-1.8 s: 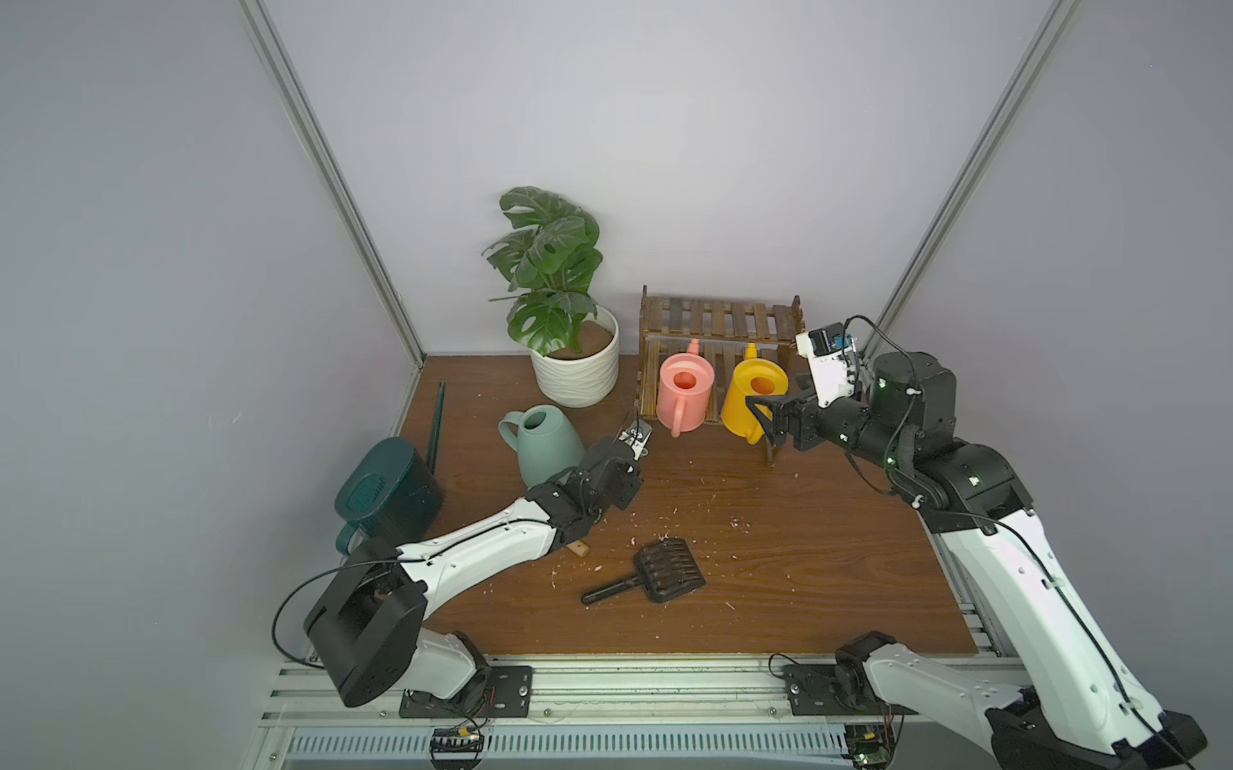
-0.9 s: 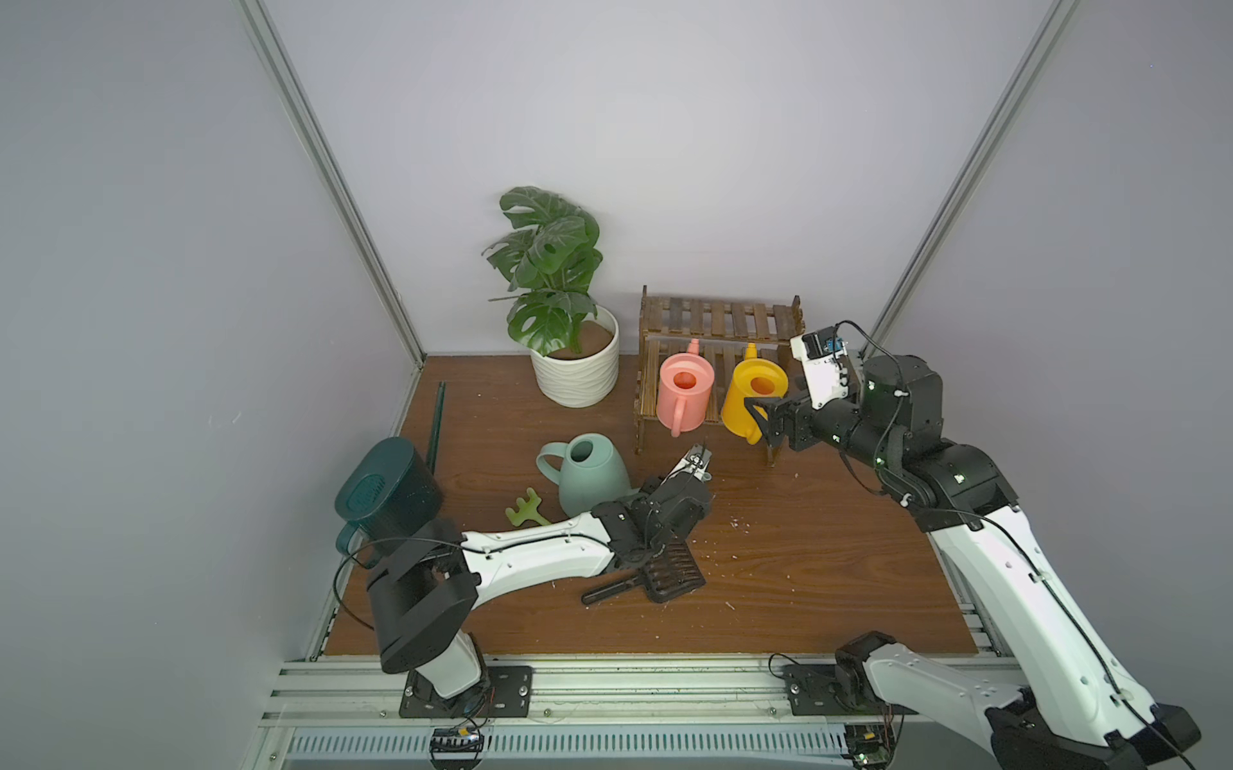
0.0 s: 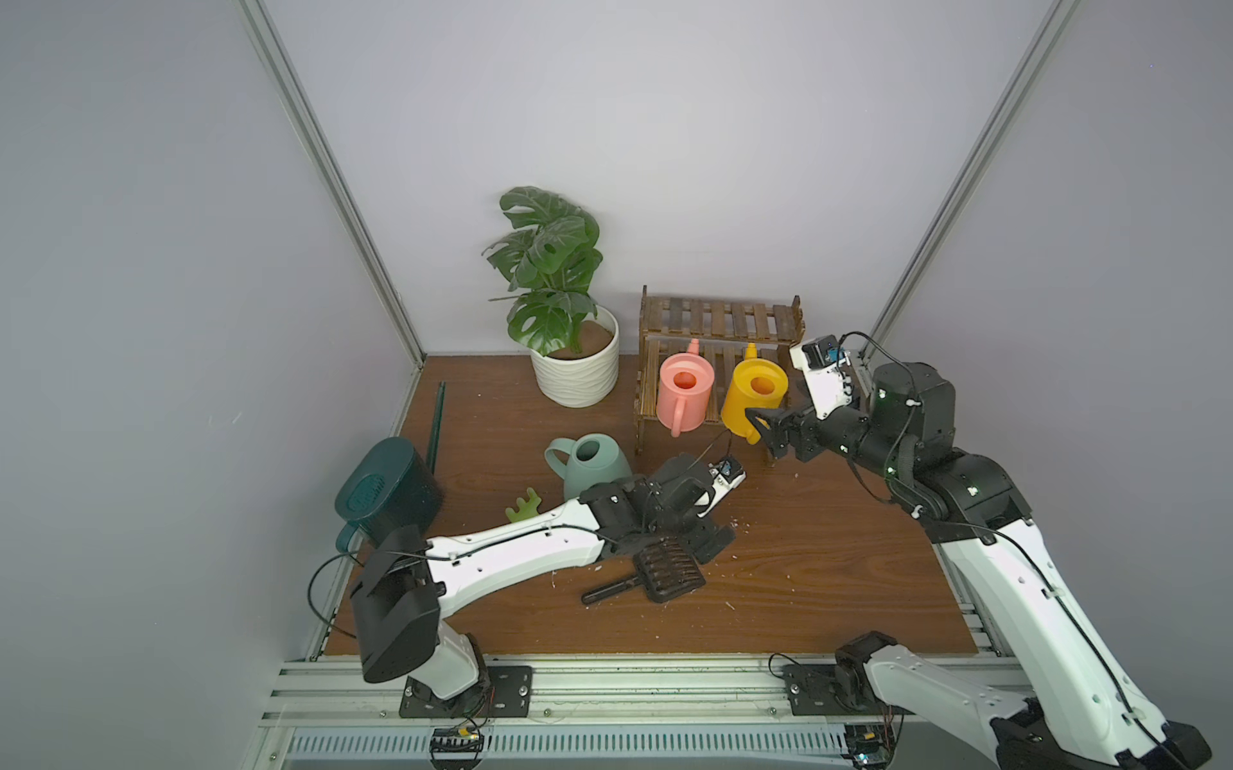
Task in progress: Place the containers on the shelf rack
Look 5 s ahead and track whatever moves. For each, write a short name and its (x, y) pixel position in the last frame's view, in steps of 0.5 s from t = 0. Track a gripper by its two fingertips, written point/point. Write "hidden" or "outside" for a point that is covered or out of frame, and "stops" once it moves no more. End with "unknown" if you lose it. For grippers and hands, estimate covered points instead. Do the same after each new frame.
mint green watering can: (603, 475) (605, 483) (605, 483) (607, 483) (613, 483) (622, 489) (635, 492) (643, 486) stops
robot's left gripper: (694, 486)/(728, 529) (602, 410)/(626, 452) (556, 416)/(574, 455) (559, 429)/(573, 464) (572, 439)/(585, 472) (586, 462)/(597, 490) (598, 480)/(612, 510) (606, 474)/(616, 501) (589, 466)/(598, 485) stops
robot's right gripper: (747, 410)/(792, 387) (743, 463)/(772, 419) (706, 504)/(723, 452) stops

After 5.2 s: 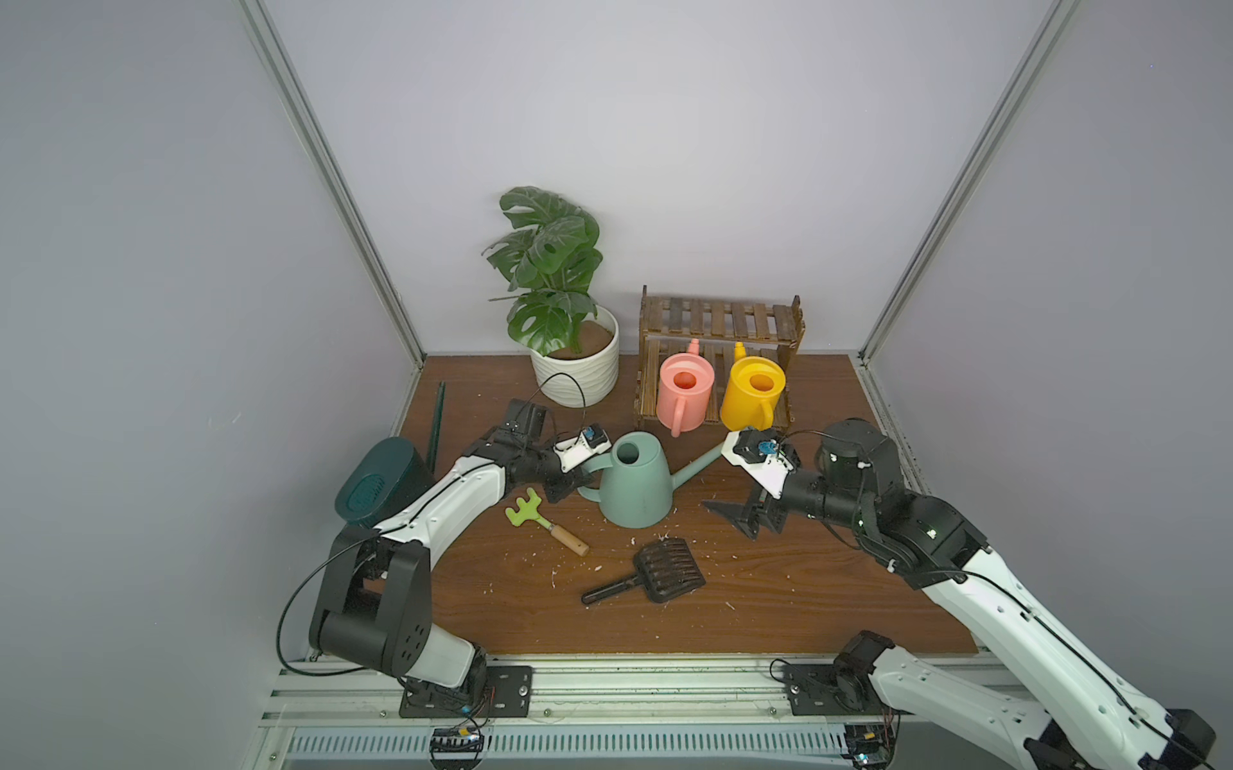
mint green watering can: (640, 479) (631, 482) (627, 483) (630, 481) (630, 480) (626, 481) (624, 478) (624, 481) (632, 472) (634, 417) (630, 365)
robot's left gripper: (589, 469)/(593, 479) (583, 470)/(587, 480) (583, 471)/(594, 496) (589, 471)/(595, 485) (590, 472)/(593, 482) (586, 472)/(590, 482) (582, 471)/(586, 482) (578, 475)/(583, 486) (582, 475)/(588, 487) (581, 433)/(589, 444) (577, 390)/(587, 398)
robot's right gripper: (703, 503)/(726, 450) (703, 502)/(726, 449) (702, 502)/(725, 449) (702, 500)/(724, 447) (702, 500)/(725, 447) (703, 492)/(729, 441) (706, 488)/(733, 437) (712, 475)/(745, 425) (750, 406)/(802, 365) (787, 280)/(864, 253) (822, 185)/(913, 167)

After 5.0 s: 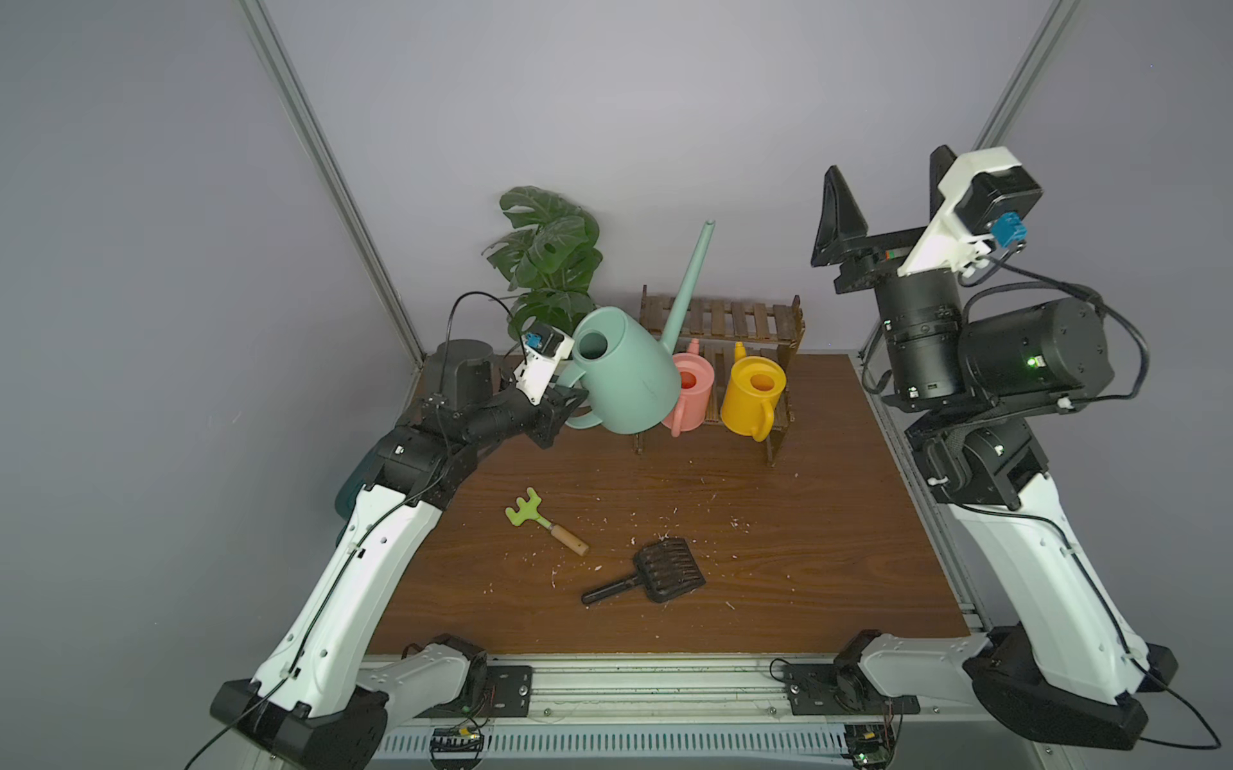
mint green watering can: (630, 362) (645, 266) (711, 256) (696, 258) (678, 266) (680, 269) (684, 273) stops
robot's left gripper: (577, 387)/(587, 396) (598, 306)/(611, 311) (683, 301)/(697, 305) (676, 303)/(690, 305) (666, 307)/(679, 308) (667, 310)/(680, 310) (666, 313)/(679, 314) (662, 306)/(681, 306) (668, 305)/(690, 305) (675, 306)/(699, 306) (681, 308)/(706, 308)
robot's right gripper: (829, 175)/(923, 159) (864, 183)/(948, 182) (839, 268)/(907, 266) (814, 301)/(876, 295) (810, 307)/(870, 300) (806, 316)/(866, 308) stops

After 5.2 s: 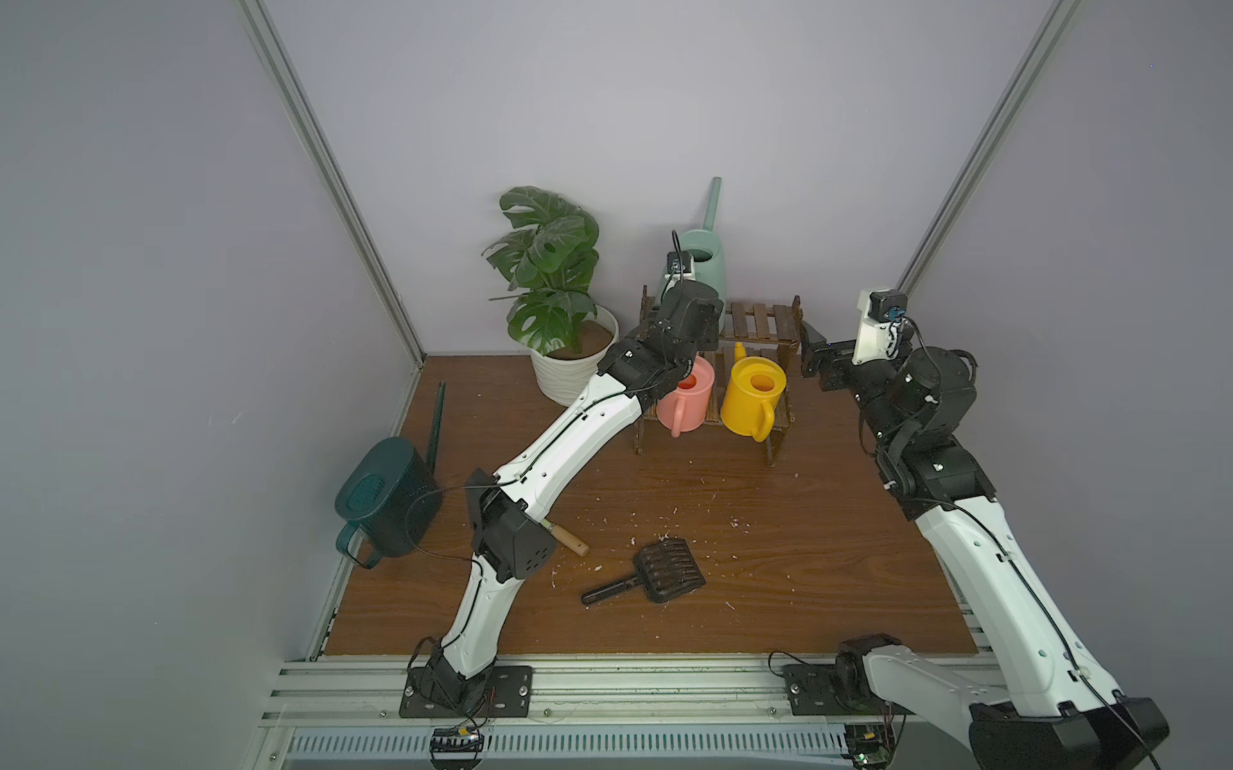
dark teal watering can: (391, 493) (391, 493) (391, 493) (391, 493) (391, 493) (391, 493) (391, 493) (394, 491) (407, 485) (422, 474) (427, 465)
robot's left gripper: (679, 309)/(709, 309) (649, 328)/(691, 331) (520, 357)/(581, 358) (410, 422)/(469, 413) (389, 466)/(446, 457) (376, 472)/(431, 463) (376, 483)/(427, 476) (383, 488)/(429, 480) (402, 476)/(436, 470) (427, 458)/(455, 451) (442, 441)/(467, 434)
robot's right gripper: (804, 323)/(862, 315) (801, 323)/(859, 315) (765, 330)/(818, 311) (647, 417)/(684, 372) (638, 439)/(670, 392) (633, 448)/(663, 401) (632, 451)/(661, 404) (632, 454)/(661, 407) (634, 459)/(663, 413) (634, 459)/(664, 414) (616, 467)/(645, 422)

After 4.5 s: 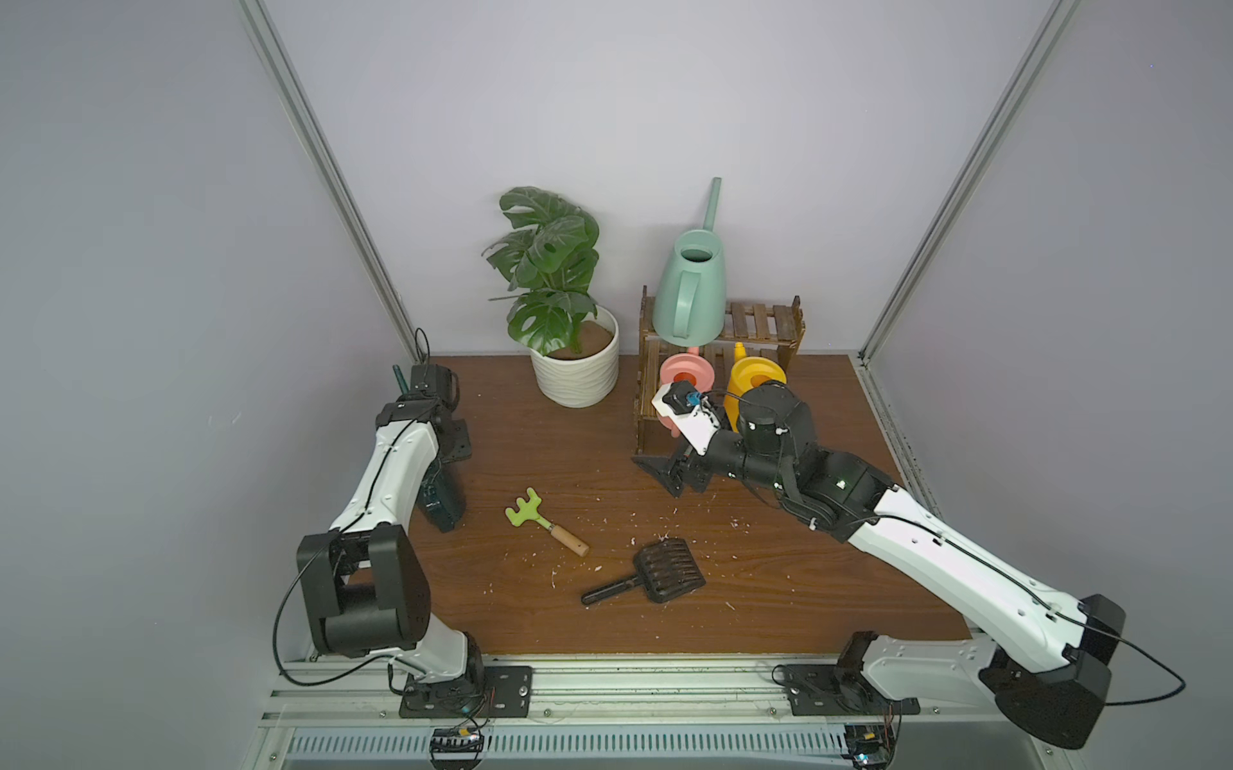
dark teal watering can: (422, 474) (427, 465) (432, 458) (435, 456) (435, 456) (435, 456) (438, 455) (440, 455) (446, 459) (458, 471) (458, 474)
robot's left gripper: (427, 458)/(455, 451) (442, 441)/(467, 434) (437, 444)/(472, 433) (421, 434)/(468, 419) (372, 398)/(431, 376) (361, 400)/(420, 377) (367, 408)/(426, 385) (370, 410)/(429, 388) stops
robot's right gripper: (634, 459)/(664, 414) (616, 467)/(645, 422) (538, 509)/(568, 467) (484, 514)/(519, 472) (432, 519)/(467, 481) (437, 481)/(465, 457) (460, 498)/(476, 481) (448, 474)/(461, 461) (467, 479)/(475, 471) (487, 508)/(498, 496) (468, 495)/(484, 479)

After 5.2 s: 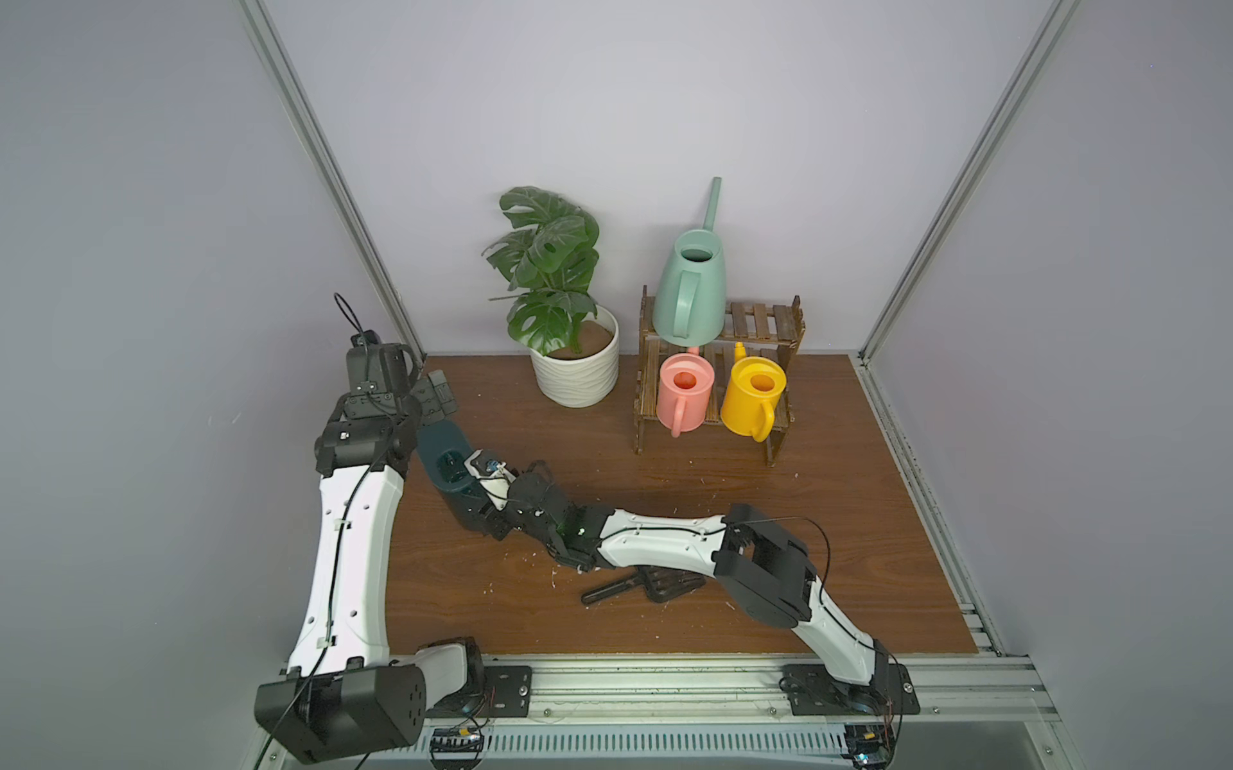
dark teal watering can: (455, 474) (451, 479) (451, 470) (452, 465) (449, 464) (449, 462) (464, 474) (520, 458) (628, 479) (647, 449) (633, 288)
robot's left gripper: (379, 410)/(436, 388) (380, 409)/(437, 388) (382, 409)/(439, 388) (383, 411)/(440, 391) (383, 411)/(440, 390) (384, 409)/(440, 388) (385, 400)/(442, 380) (396, 367)/(454, 351) (408, 358)/(464, 343) (446, 396)/(494, 385) (523, 409)/(568, 413)
robot's right gripper: (465, 497)/(485, 478) (462, 517)/(490, 490) (457, 512)/(489, 482) (456, 507)/(489, 478) (460, 494)/(480, 477) (470, 487)/(477, 480) (489, 498)/(496, 491) (547, 497)/(555, 489) (669, 523)/(676, 514) (692, 501)/(699, 492) (649, 365)/(662, 358)

